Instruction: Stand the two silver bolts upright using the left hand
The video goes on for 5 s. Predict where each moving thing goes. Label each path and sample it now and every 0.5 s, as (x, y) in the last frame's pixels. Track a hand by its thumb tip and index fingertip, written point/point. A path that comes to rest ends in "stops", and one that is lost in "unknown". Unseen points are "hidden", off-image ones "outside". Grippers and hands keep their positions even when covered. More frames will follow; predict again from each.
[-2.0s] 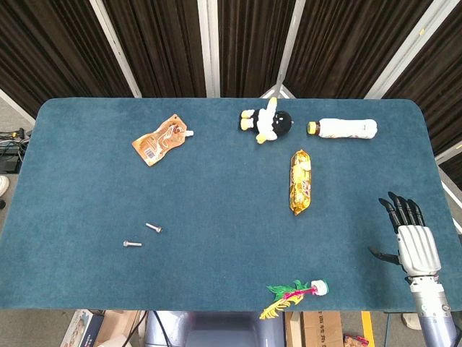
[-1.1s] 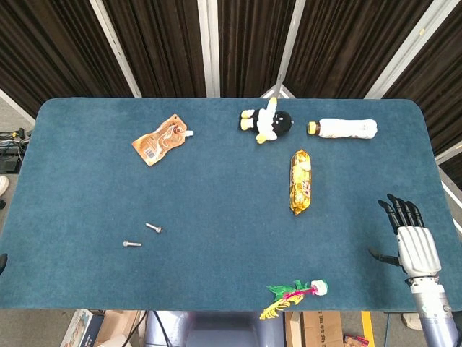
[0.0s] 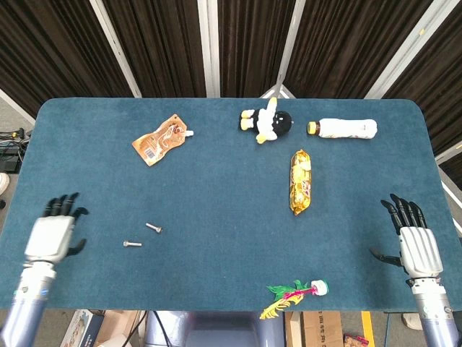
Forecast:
left robot hand: (84, 239)/(88, 213) (121, 248)/(125, 230) (134, 249)/(137, 234) (138, 250)/(141, 240) (139, 247)/(142, 241) (139, 247)/(141, 241) (136, 246)/(137, 241) (134, 247)/(134, 241) (135, 247)/(135, 241) (130, 250)/(130, 244) (123, 248)/(126, 242)

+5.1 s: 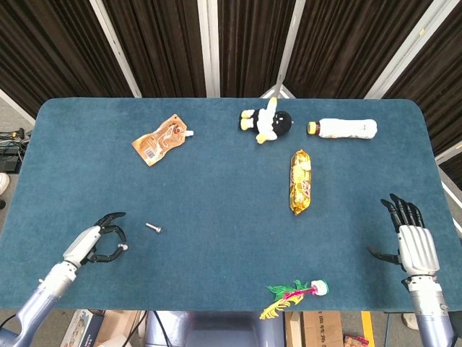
left robot hand: (122, 248)/(125, 241) (115, 240)/(120, 227) (113, 222)/(119, 209) (126, 219)/(133, 204) (137, 226)/(144, 212) (144, 229)/(150, 218) (146, 230)/(151, 221) (147, 229)/(150, 223) (148, 229)/(151, 224) (147, 226)/(150, 221) (144, 218)/(149, 213)
right robot hand: (368, 248)/(381, 200) (367, 248)/(380, 200) (365, 249)/(378, 201) (364, 250)/(376, 202) (364, 250)/(375, 202) (364, 249)/(375, 202) (364, 249)/(377, 202) (363, 249)/(375, 202) (363, 250)/(375, 203) stops

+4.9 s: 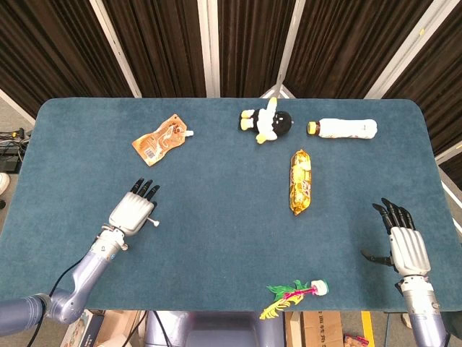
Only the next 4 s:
silver bolt: (152, 221) hidden (140, 203) (141, 206) (141, 208) stops
left robot hand: (145, 220)/(149, 215) (142, 207)/(146, 203) (135, 205)/(140, 200) (136, 207)/(141, 203) (137, 208)/(142, 204) (139, 210)/(144, 206) (143, 217)/(152, 207) (108, 212)/(126, 185) (42, 249)/(40, 218)

